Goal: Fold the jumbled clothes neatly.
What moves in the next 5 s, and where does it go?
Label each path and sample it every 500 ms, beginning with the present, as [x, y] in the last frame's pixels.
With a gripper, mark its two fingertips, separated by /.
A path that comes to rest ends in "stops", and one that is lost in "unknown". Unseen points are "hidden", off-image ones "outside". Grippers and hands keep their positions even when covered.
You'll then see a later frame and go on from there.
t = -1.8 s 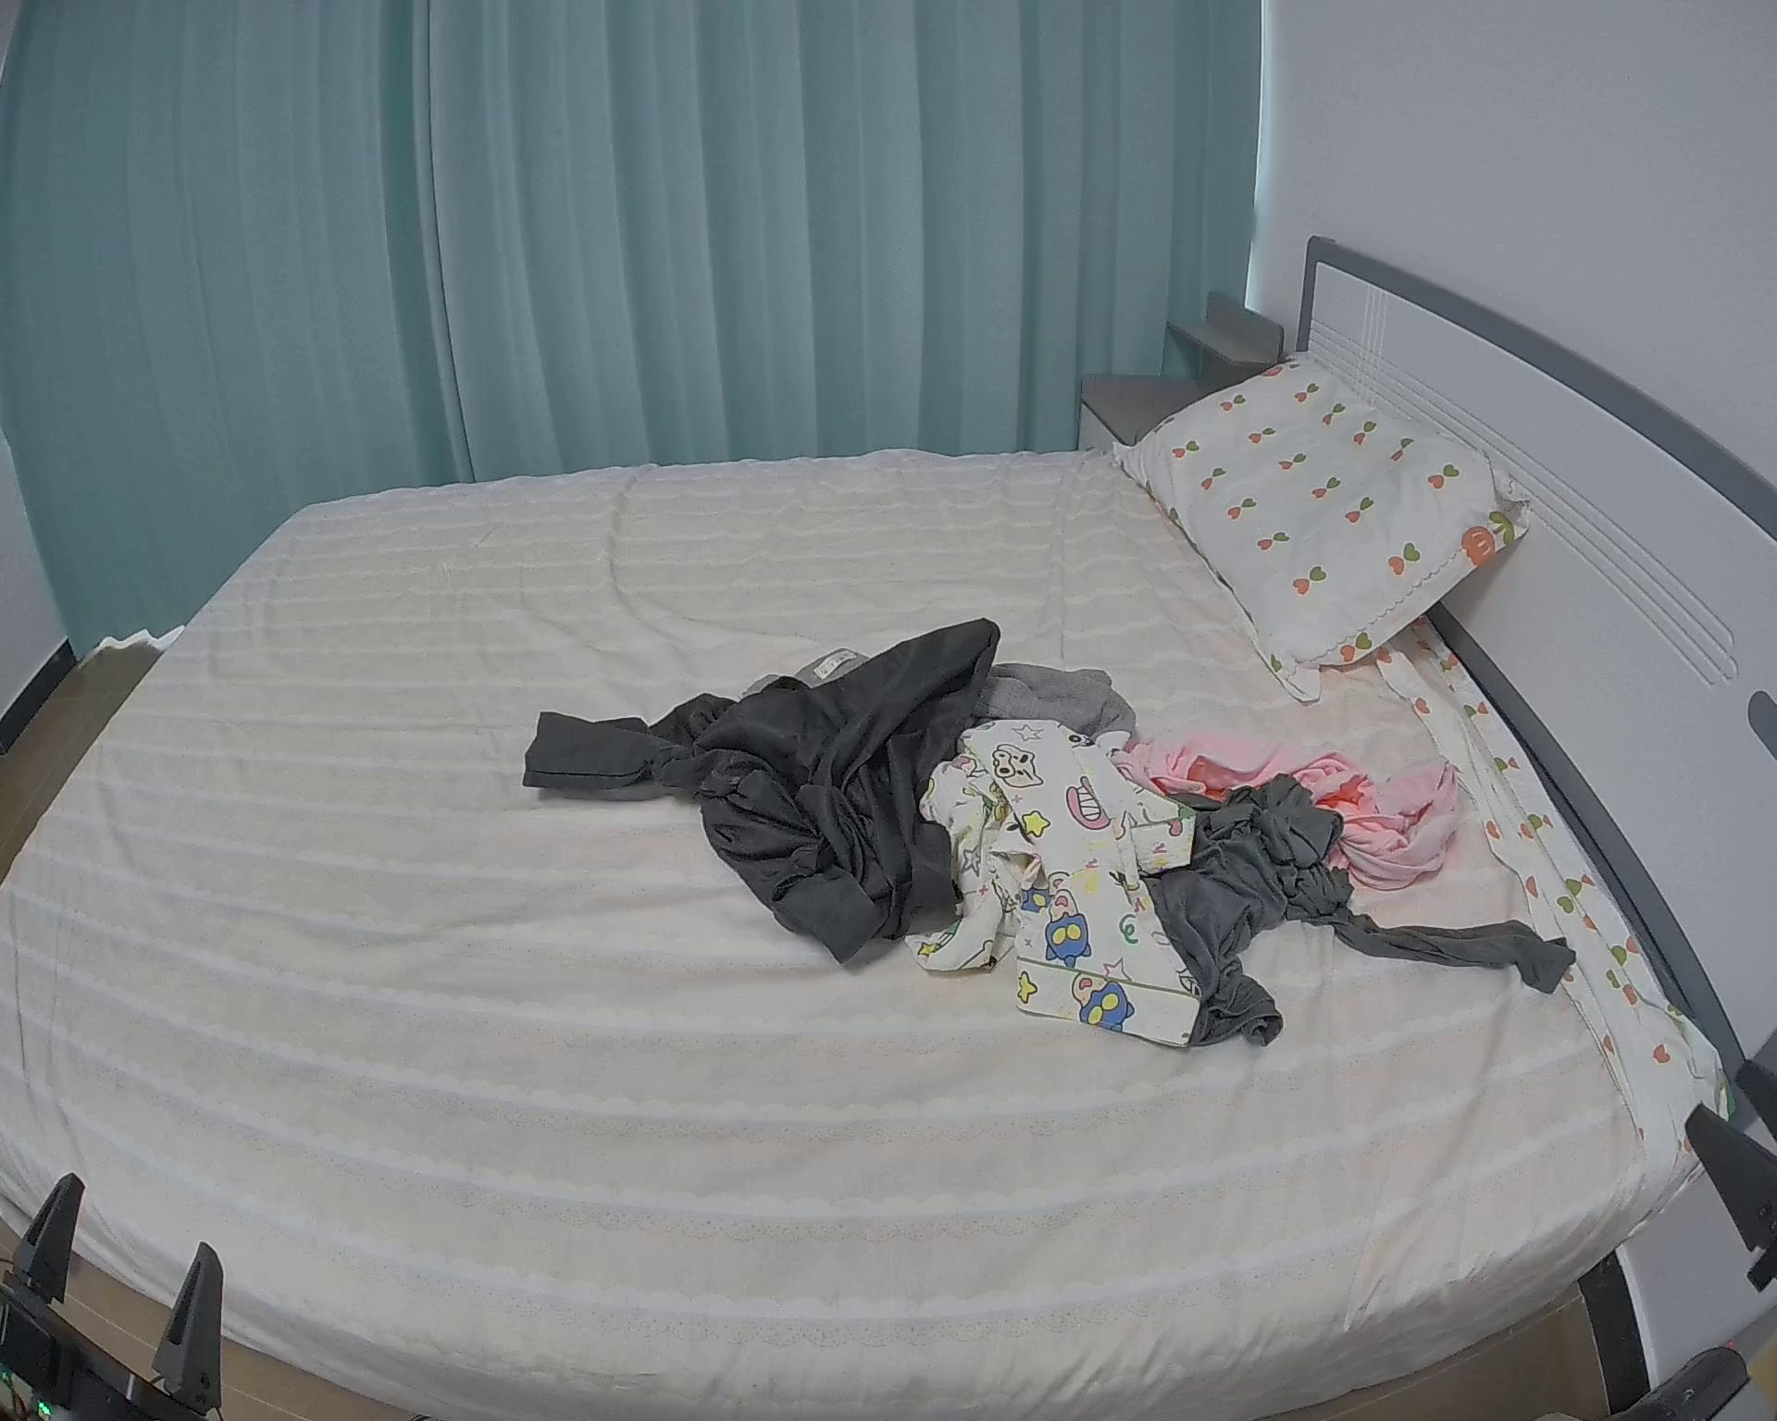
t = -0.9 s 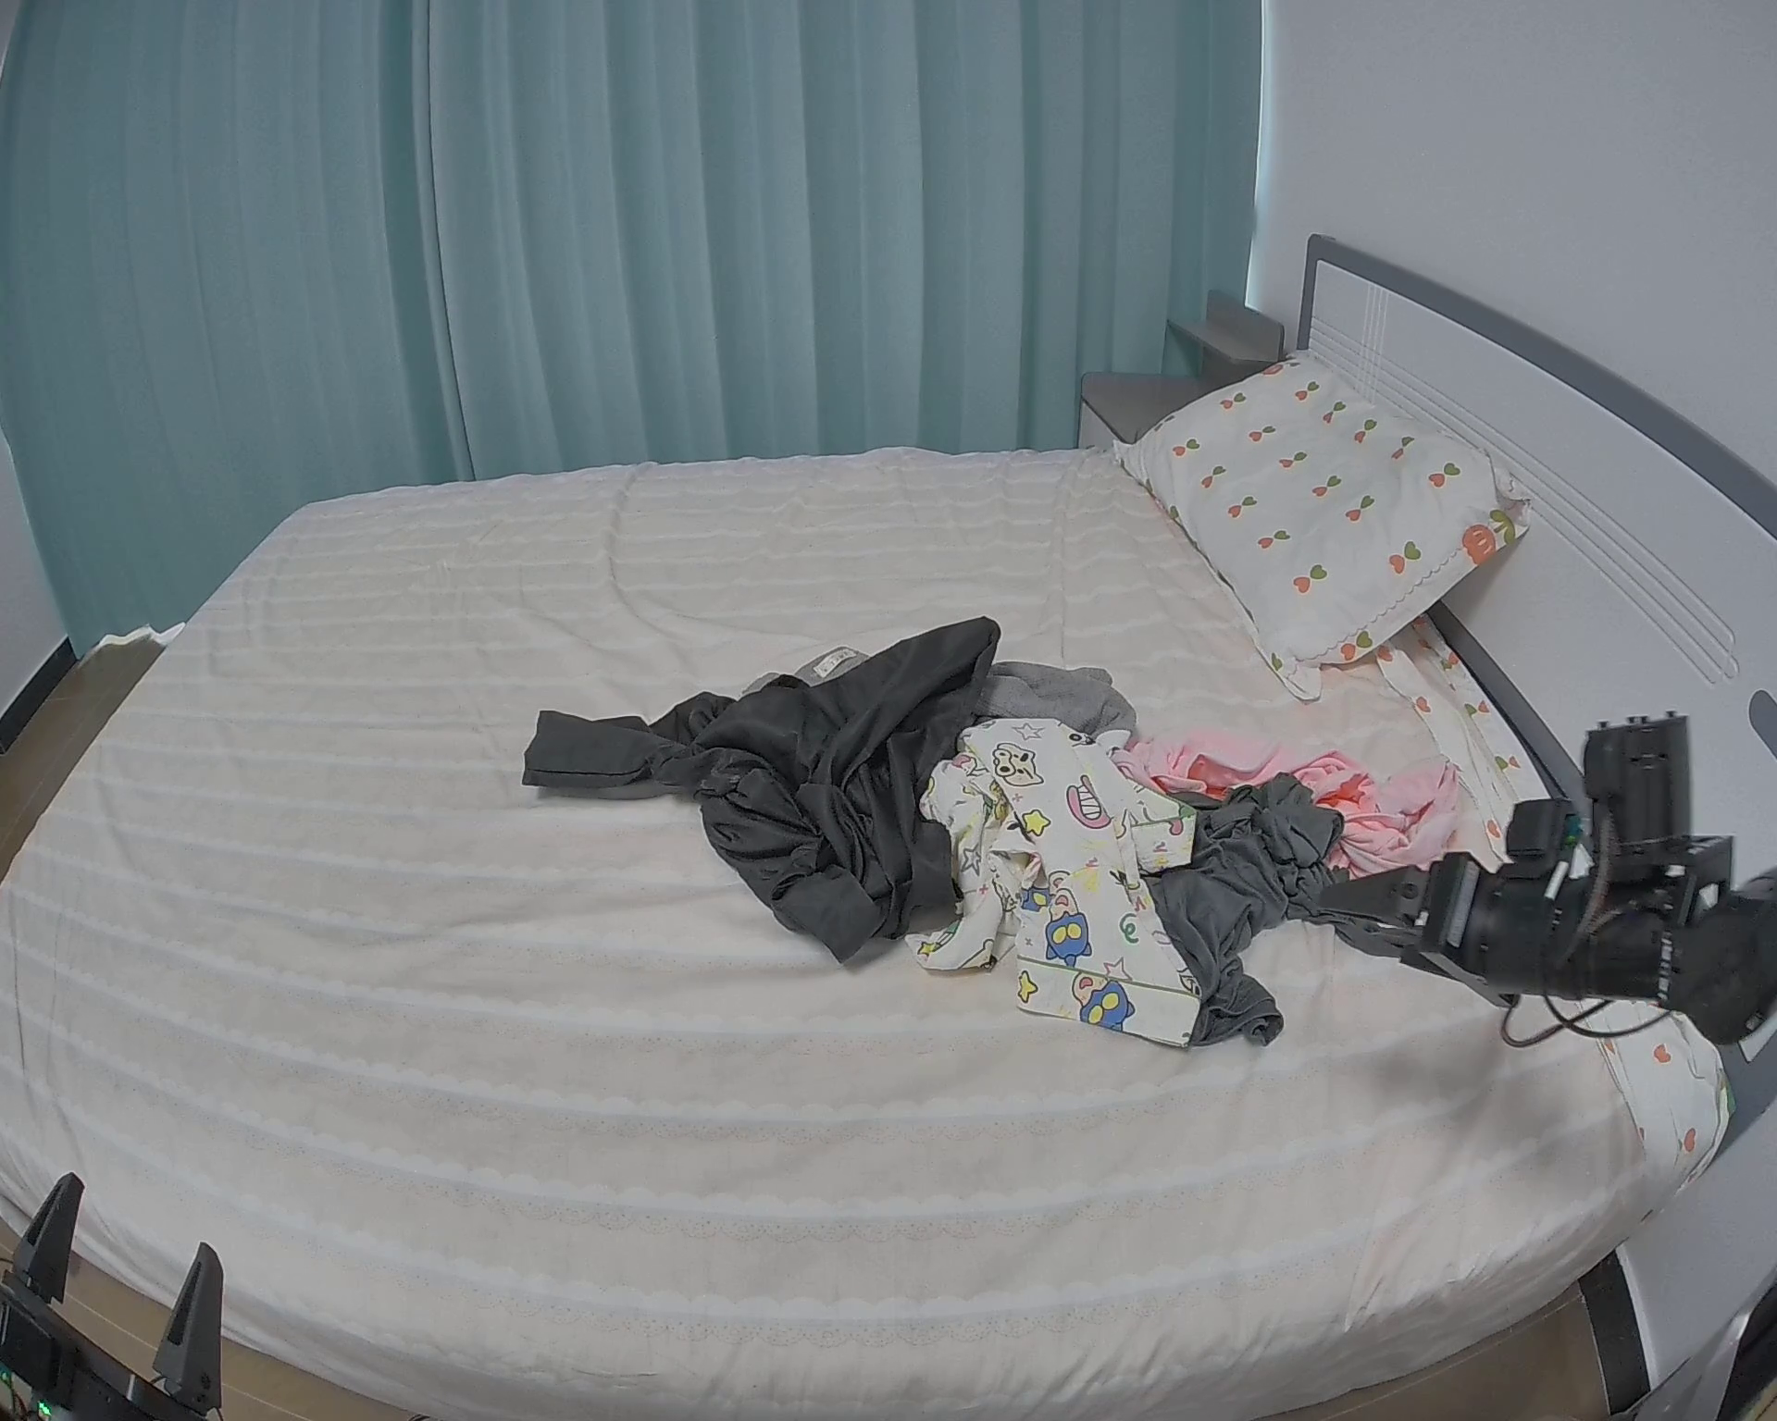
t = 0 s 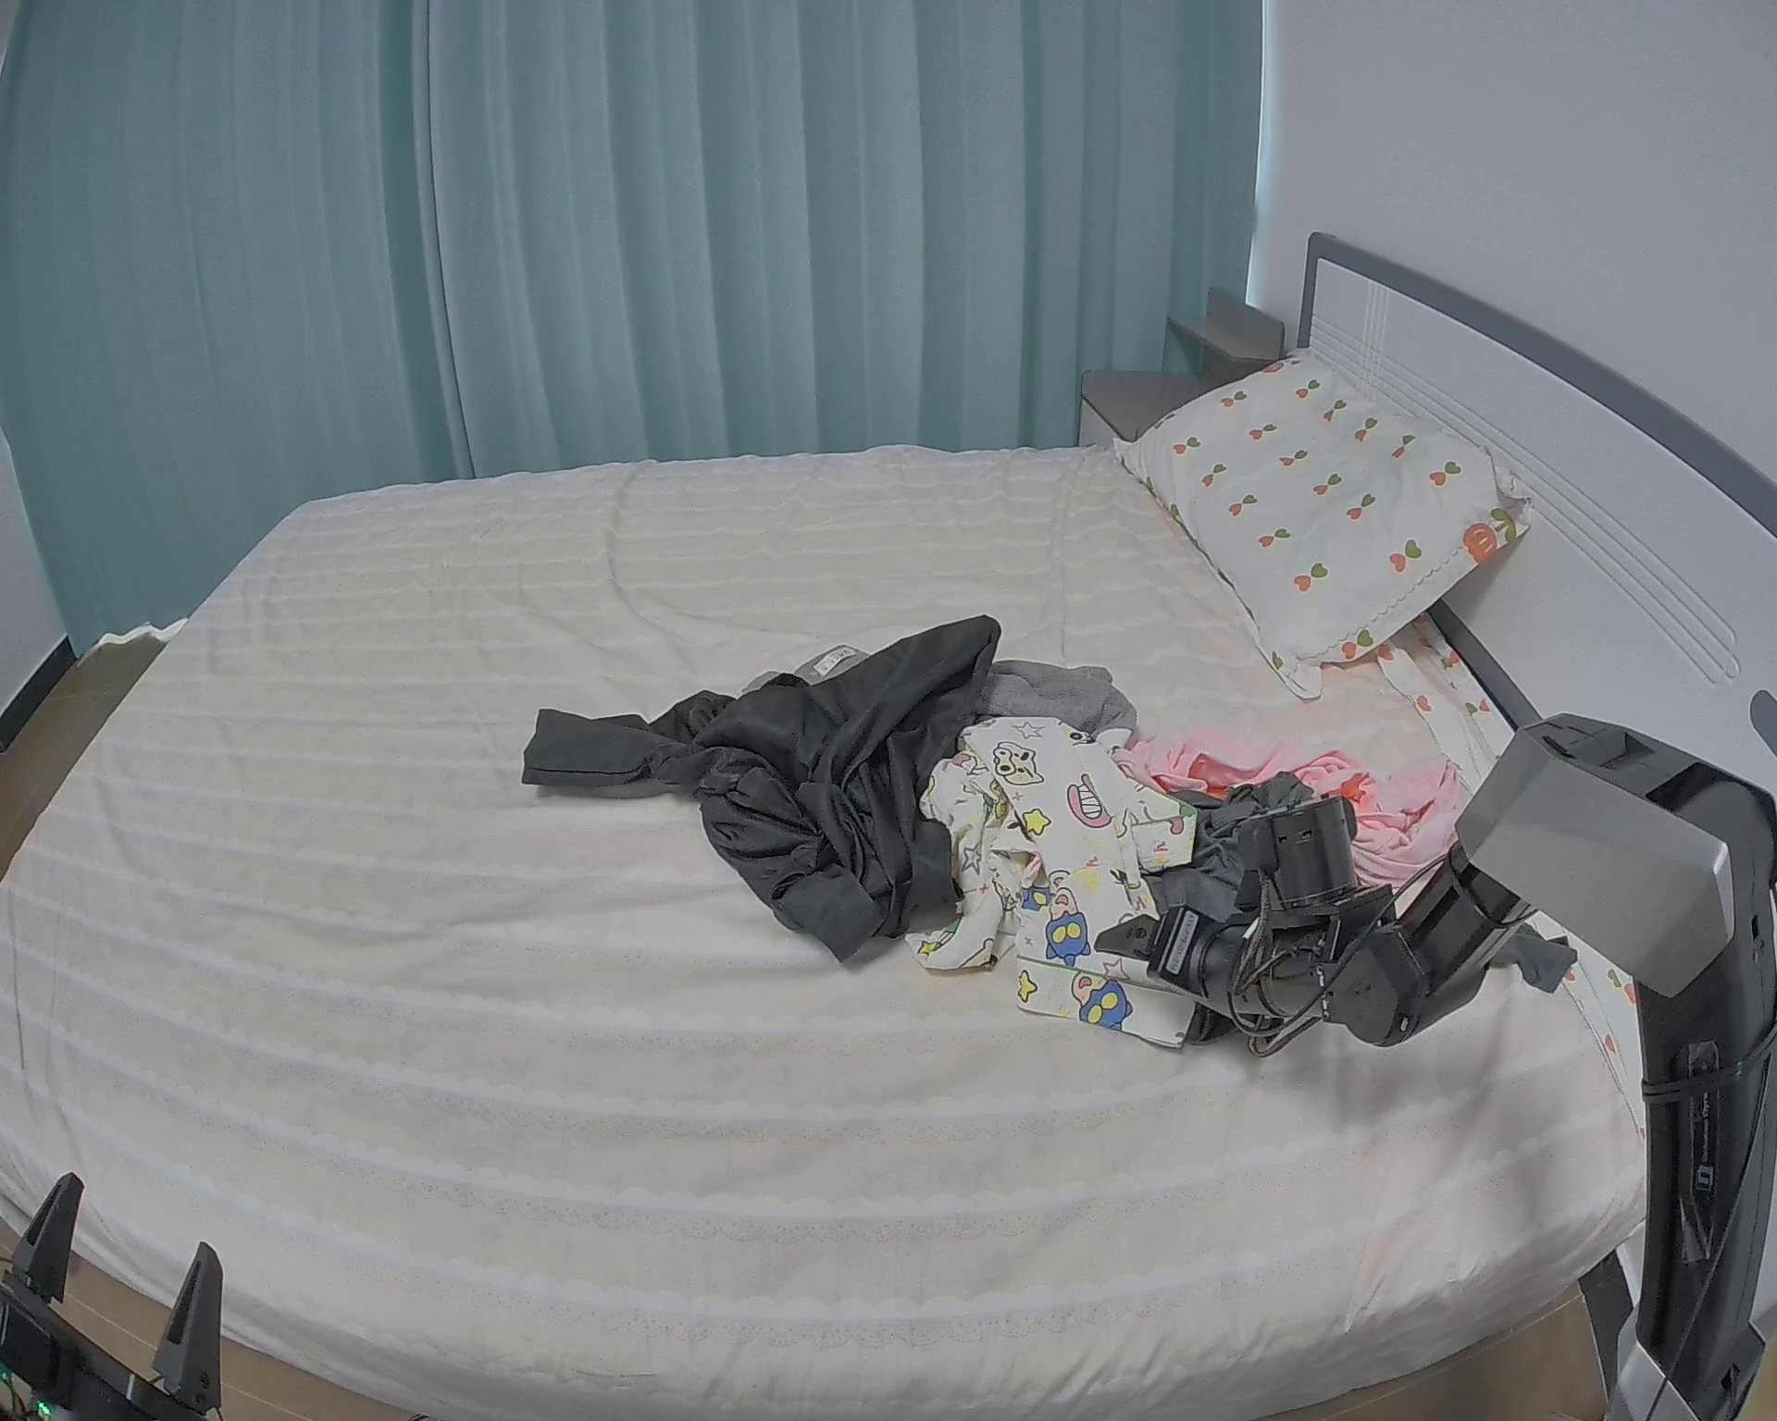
white cartoon-print pajama shirt: [1061, 874] [1061, 874] [1061, 874] [1062, 879] [1063, 884] [1064, 890] [1065, 902] [1066, 913] [1069, 936] [1066, 956] [1062, 975]
robot's left gripper: [81, 1182]/[207, 1248] [81, 1182]/[207, 1248] [81, 1182]/[207, 1248] [81, 1182]/[207, 1248] [81, 1182]/[207, 1248] [81, 1182]/[208, 1248] [74, 1168]/[197, 1240] [108, 1012]/[213, 1150] [516, 1081]/[624, 1220] [765, 1099]/[880, 1203] [828, 1176]/[942, 1247]
robot's right gripper: [1105, 941]/[1196, 987] [1100, 910]/[1195, 956] [1089, 940]/[1186, 971] [1096, 960]/[1129, 967] [1117, 981]/[1122, 982] [1129, 986]/[1133, 987] [1178, 963]/[1181, 964] [1171, 880]/[1174, 880] [1138, 713]/[1139, 715] stops

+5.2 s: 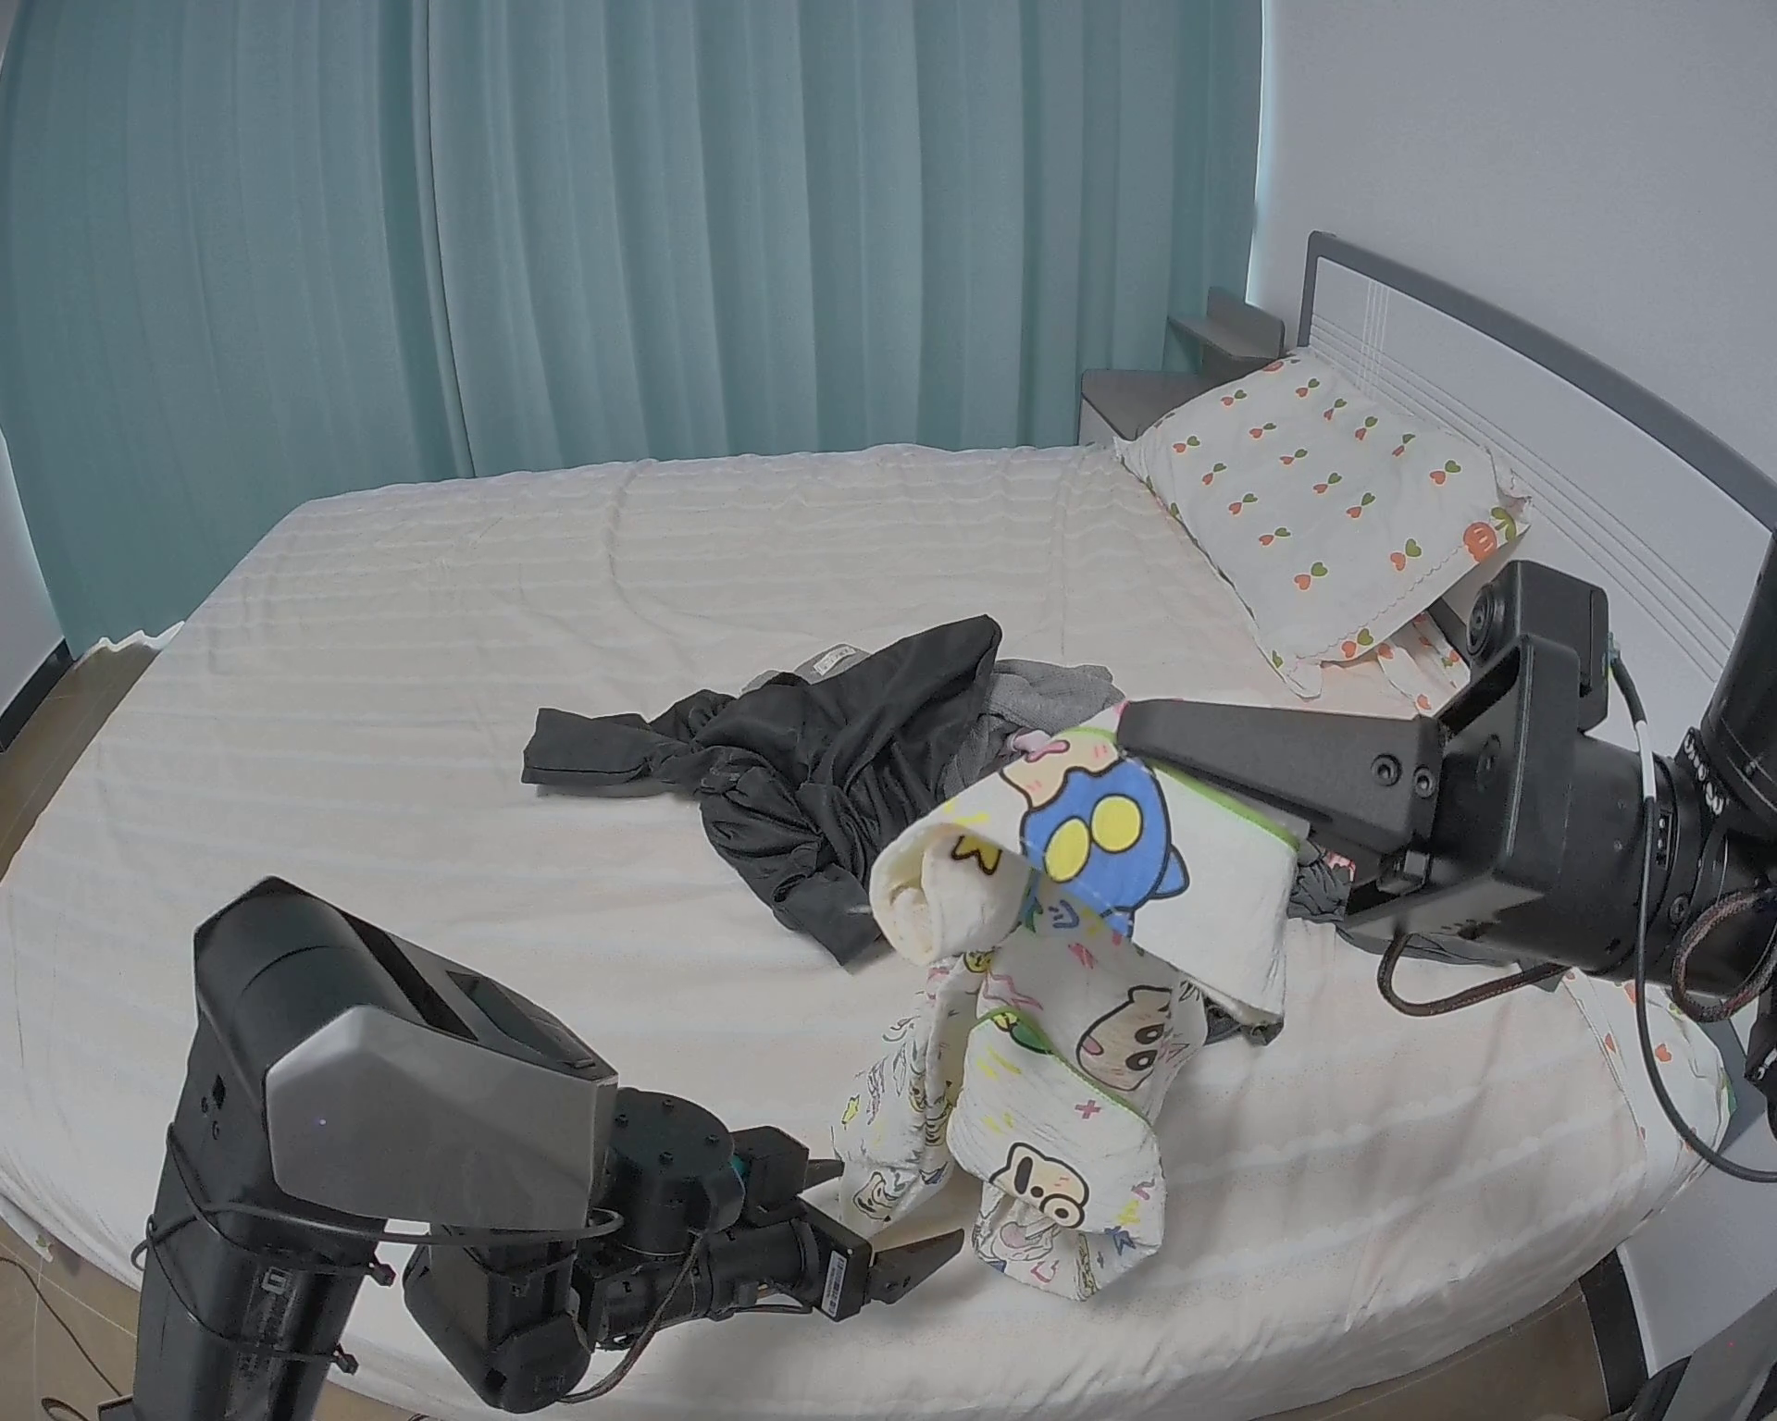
white cartoon-print pajama shirt: [1061, 982] [1066, 982] [1094, 969] [1080, 875] [1066, 782] [1053, 811] [1041, 871] [1044, 888] [1033, 871] [1013, 860] [978, 843]
robot's left gripper: [838, 1165]/[954, 1227] [886, 1145]/[964, 1174] [856, 1171]/[863, 1173] [707, 903]/[714, 903] [653, 648]/[660, 645] [620, 589]/[628, 586] [658, 717]/[666, 715] [657, 760]/[665, 758] [631, 740]/[639, 738] [584, 712]/[592, 709] [547, 662]/[555, 659]
robot's right gripper: [1125, 717]/[1124, 723] [1133, 706]/[1132, 712] [1195, 672]/[1195, 678] [1308, 632]/[1310, 636] [1335, 386]/[1337, 390] [1358, 422]/[1360, 426] [1350, 554]/[1352, 558] [1357, 609]/[1359, 612] [1354, 605]/[1356, 608] [1343, 593]/[1345, 596] [1304, 543]/[1306, 547]

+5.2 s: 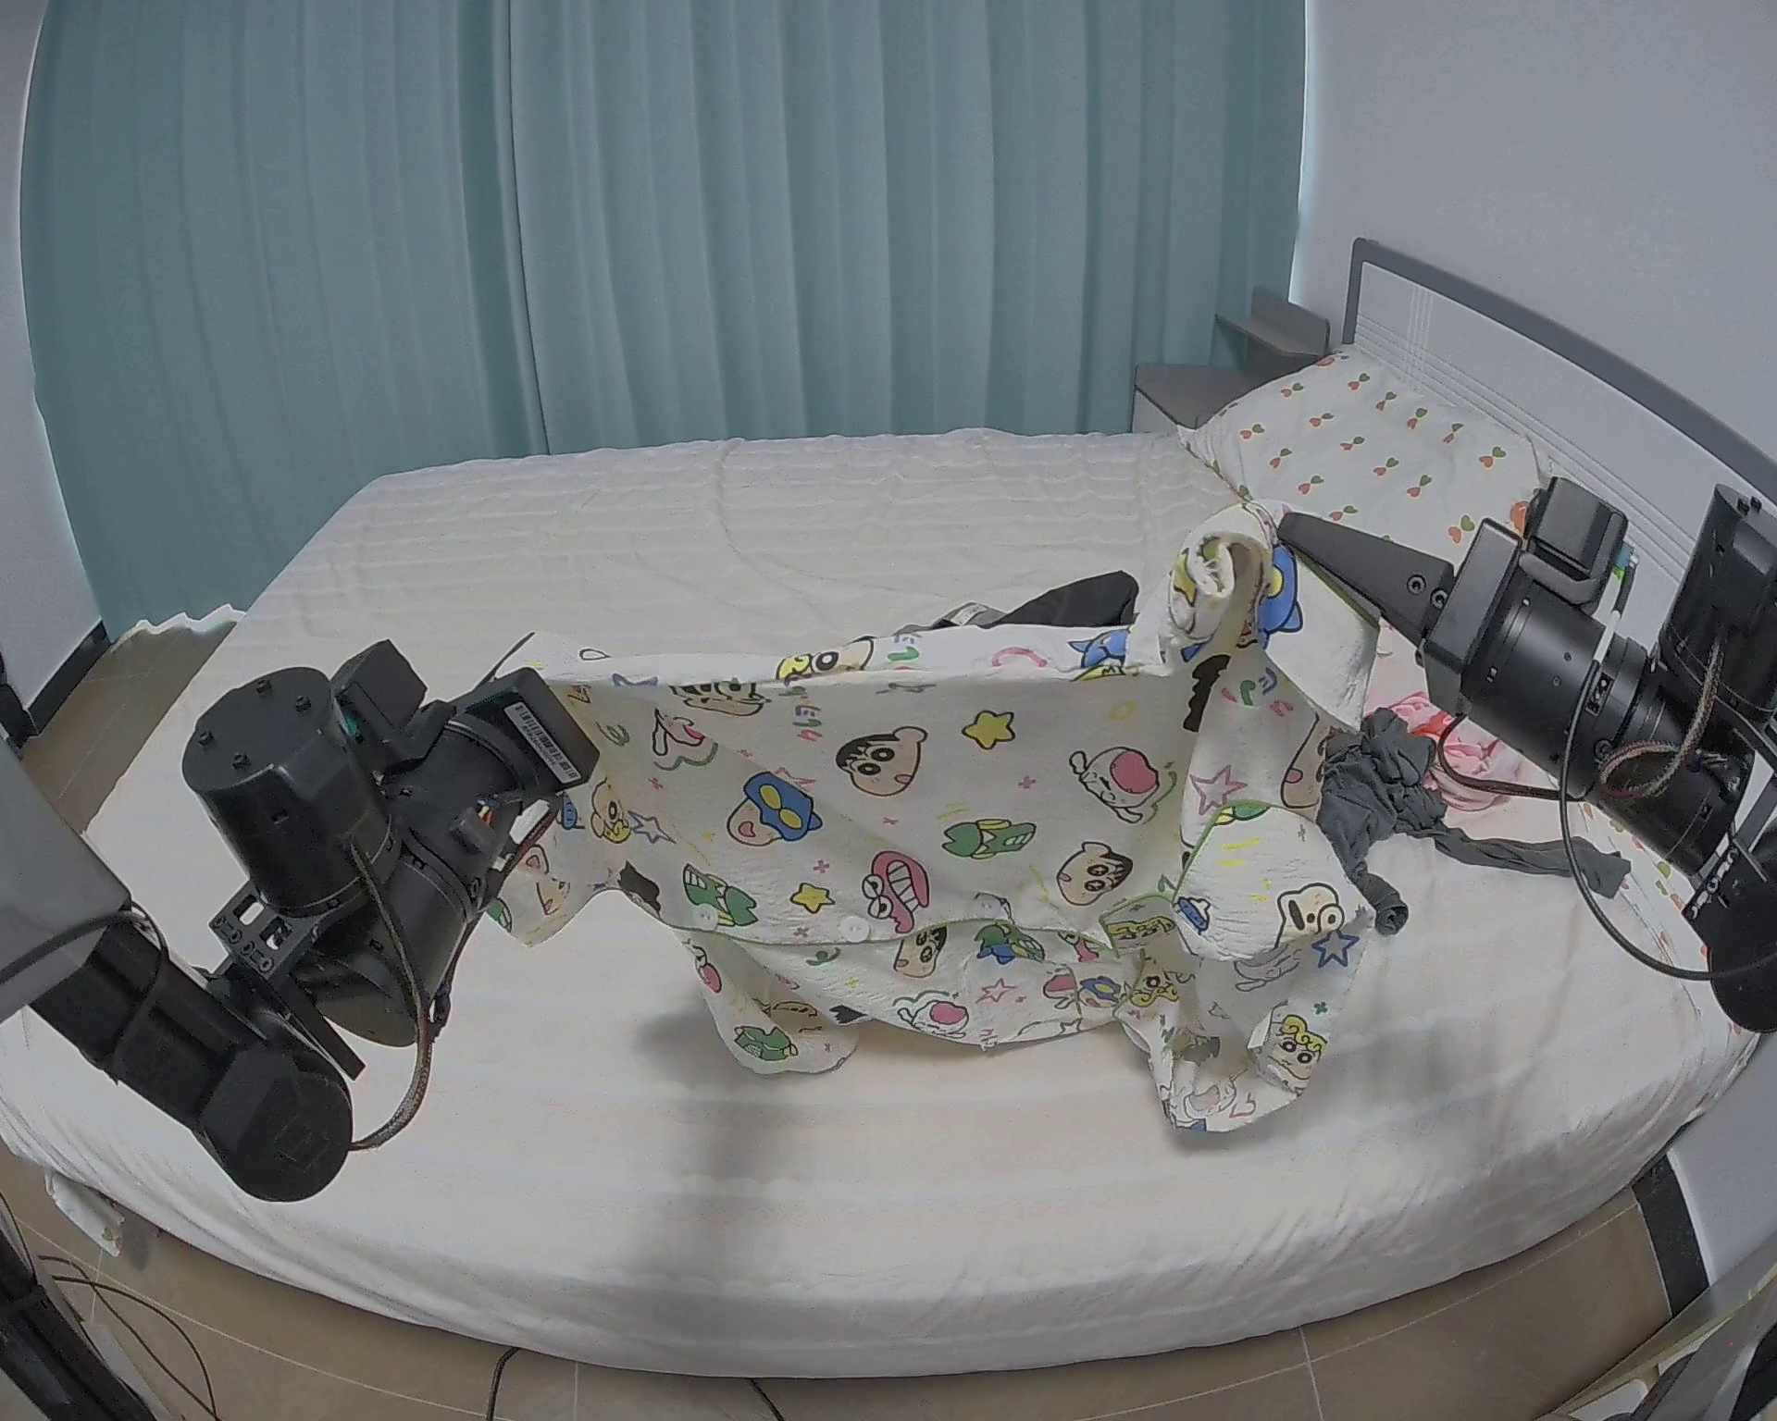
white cartoon-print pajama shirt: [961, 835] [929, 837] [901, 838] [883, 839] [884, 845] [879, 853] [882, 844] [876, 850] [898, 878] [941, 928] [964, 975]
robot's left gripper: [524, 648]/[531, 645] [487, 630]/[494, 626] [471, 623]/[478, 619] [452, 623]/[459, 619] [455, 649]/[462, 645] [447, 647]/[454, 644] [432, 654]/[439, 650] [373, 641]/[380, 637] [337, 644]/[343, 640] [337, 685]/[343, 681] [418, 798]/[425, 795]
robot's right gripper: [1279, 522]/[1281, 526] [1219, 536]/[1222, 539] [1182, 534]/[1184, 537] [1172, 531]/[1174, 535] [1175, 540]/[1177, 543] [1187, 547]/[1190, 550] [1221, 554]/[1223, 557] [1300, 522]/[1300, 526] [1449, 447]/[1446, 452] [1469, 495]/[1466, 500] [1375, 575]/[1375, 578]

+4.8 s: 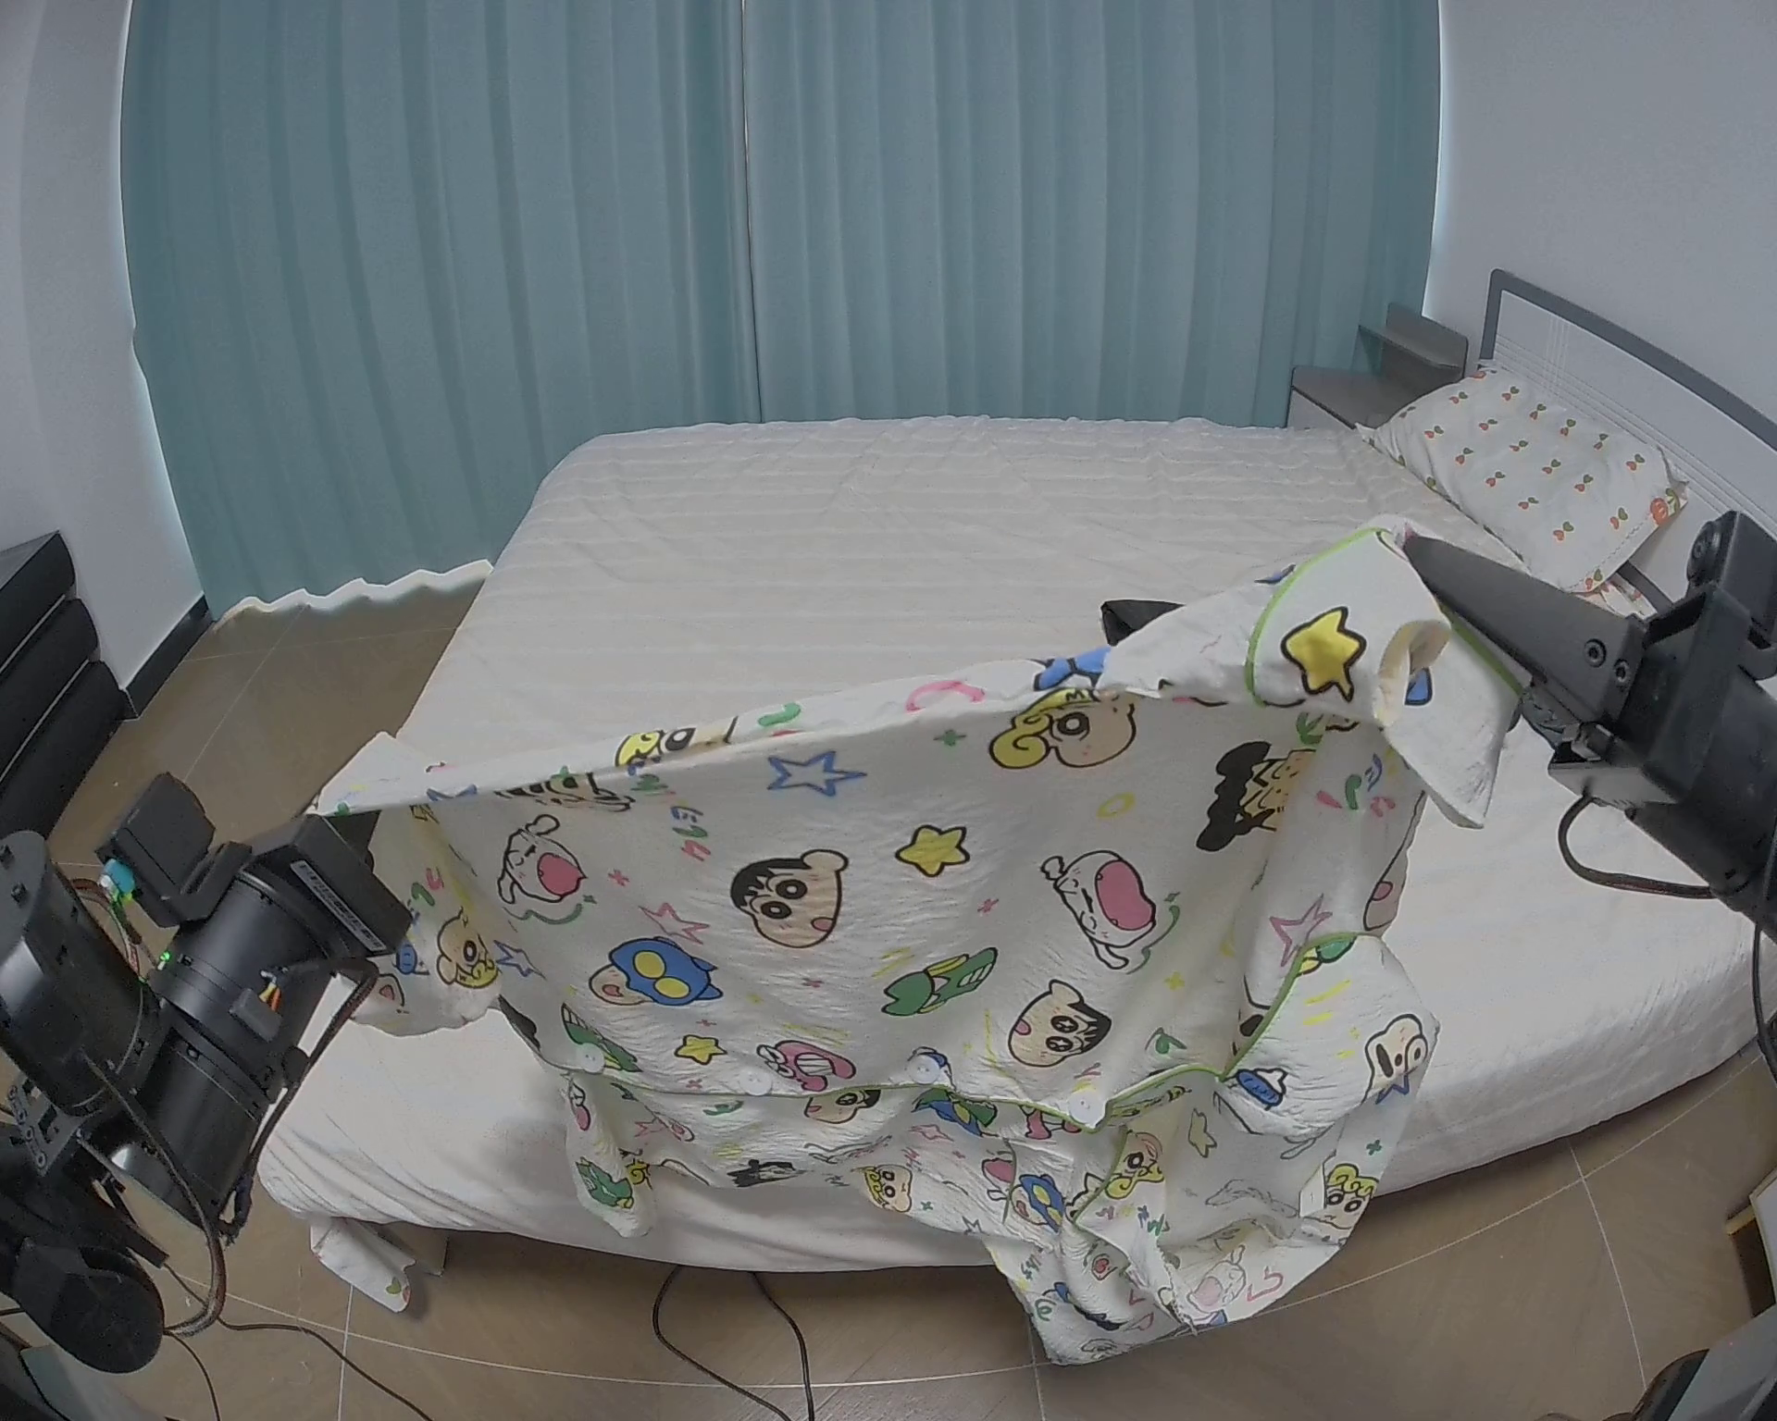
white cartoon-print pajama shirt: [966, 966] [961, 988] [944, 1011] [927, 1034] [912, 1056] [905, 1080] [905, 1092] [905, 1105] stops
robot's left gripper: [385, 768]/[391, 765] [467, 776]/[474, 773] [528, 714]/[536, 711] [572, 733]/[579, 731] [606, 776]/[612, 774] [591, 832]/[646, 814] [517, 826]/[618, 782] [471, 852]/[568, 801] [489, 950]/[585, 898] [498, 1113]/[595, 1059] [563, 1216]/[675, 1175]
robot's right gripper: [1404, 554]/[1403, 558] [1344, 576]/[1345, 579] [1303, 527]/[1305, 530] [1233, 569]/[1236, 572] [1179, 632]/[1183, 634] [1136, 721]/[1159, 735] [1121, 695]/[1189, 761] [1129, 719]/[1193, 797] [1117, 703]/[1177, 794] [1148, 796]/[1226, 864] [1187, 850]/[1262, 910]

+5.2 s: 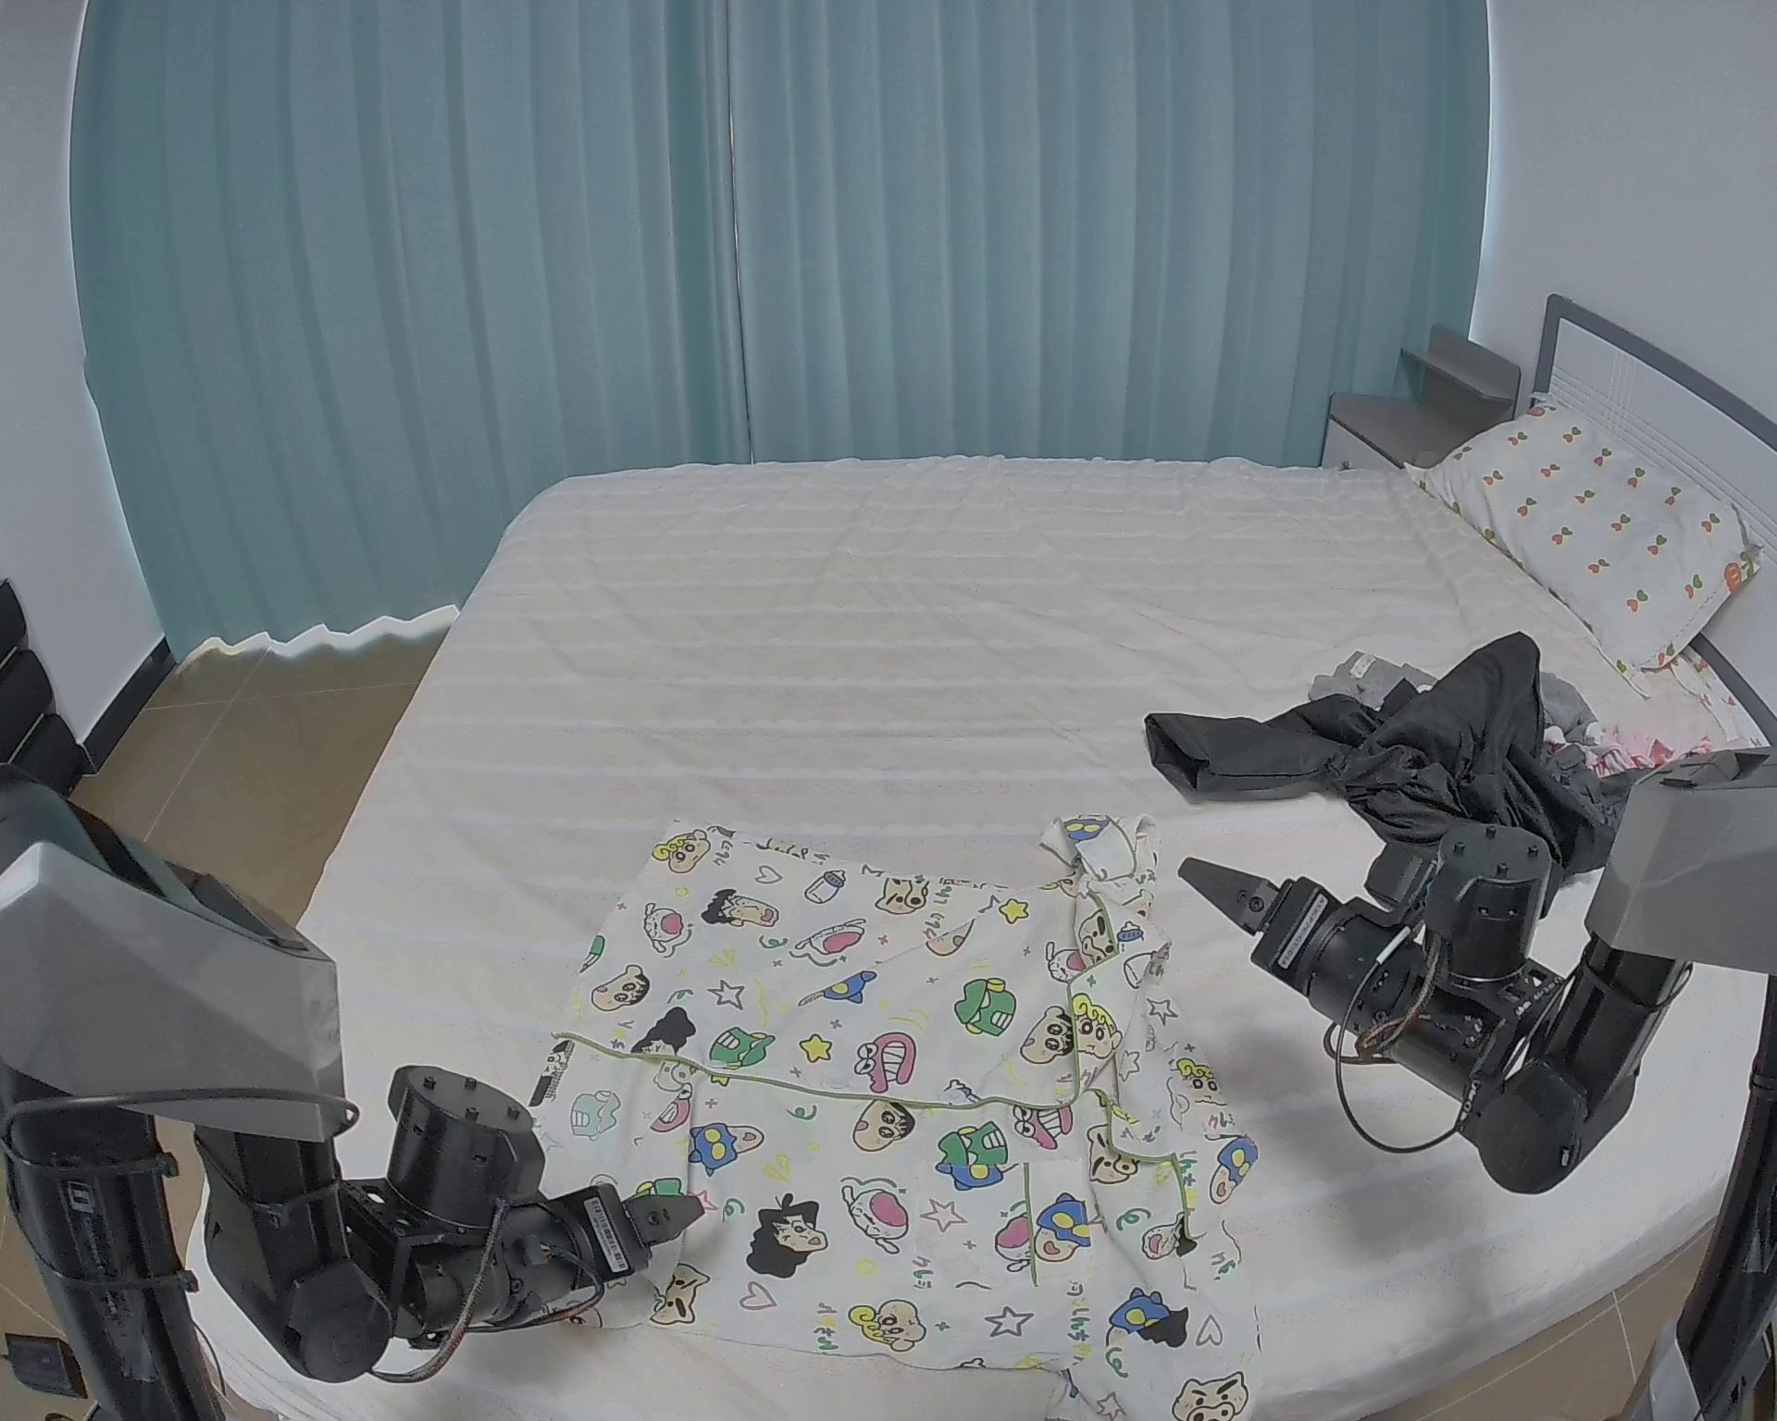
robot's left gripper: [579, 1242]/[695, 1207] [592, 1244]/[710, 1212] [598, 1245]/[717, 1211] [633, 1213]/[638, 1211] [593, 1153]/[598, 1151] [540, 1123]/[557, 1116] [478, 1128]/[572, 1078] [504, 1166]/[592, 1109] [532, 1102]/[535, 1100] [524, 1027]/[527, 1025] [481, 1017]/[485, 1015]

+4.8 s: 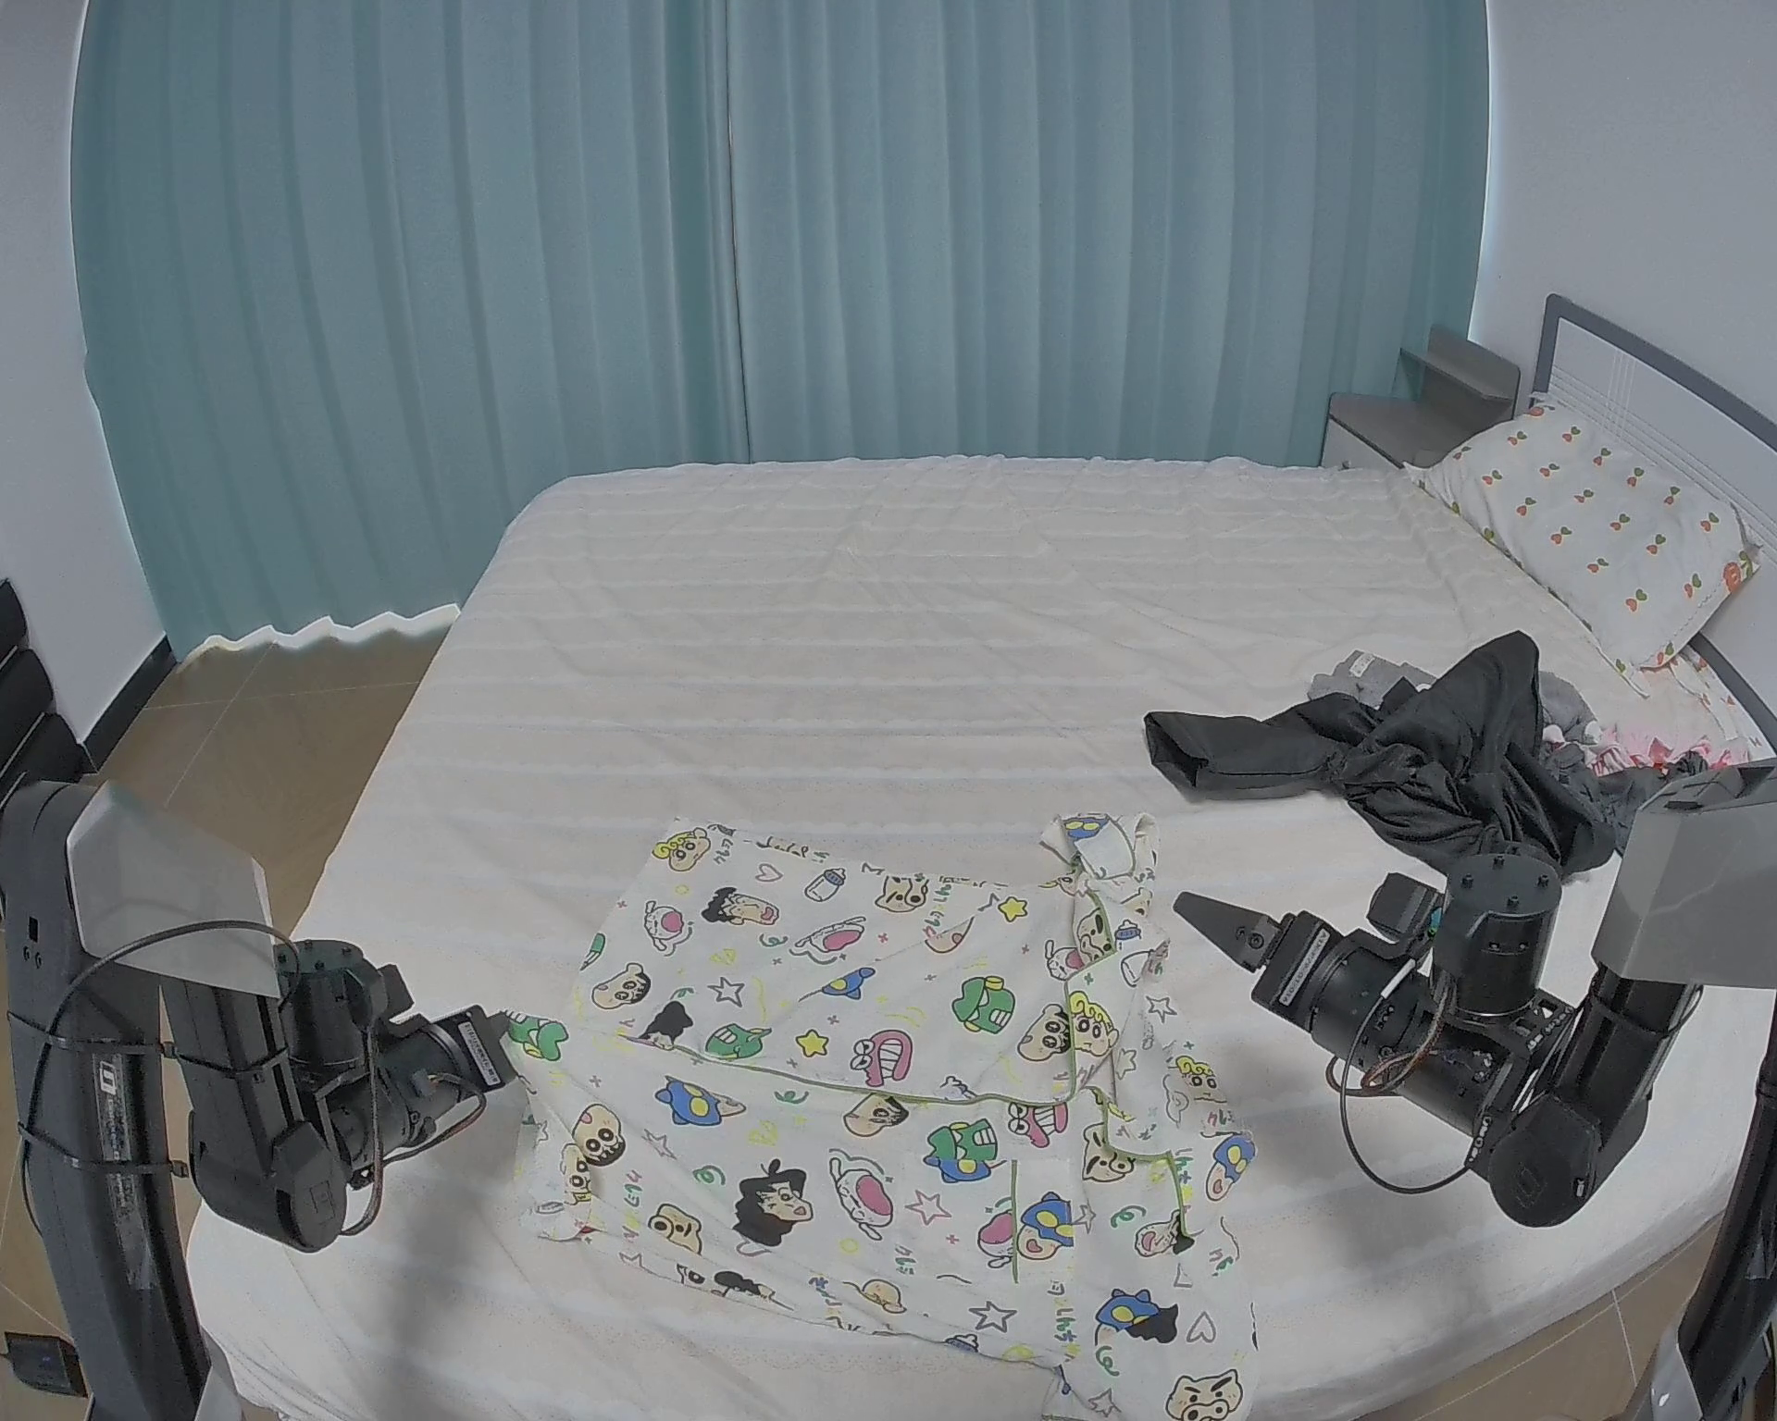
robot's left gripper: [490, 1025]/[494, 1024] [453, 1021]/[527, 995] [443, 1112]/[543, 1109] [467, 1198]/[587, 1239] [474, 1186]/[595, 1226] [407, 1148]/[526, 1172] [333, 1146]/[444, 1154] [385, 1159]/[490, 1155] [495, 1143]/[610, 1152] [452, 1151]/[570, 1167] [351, 1149]/[461, 1155]

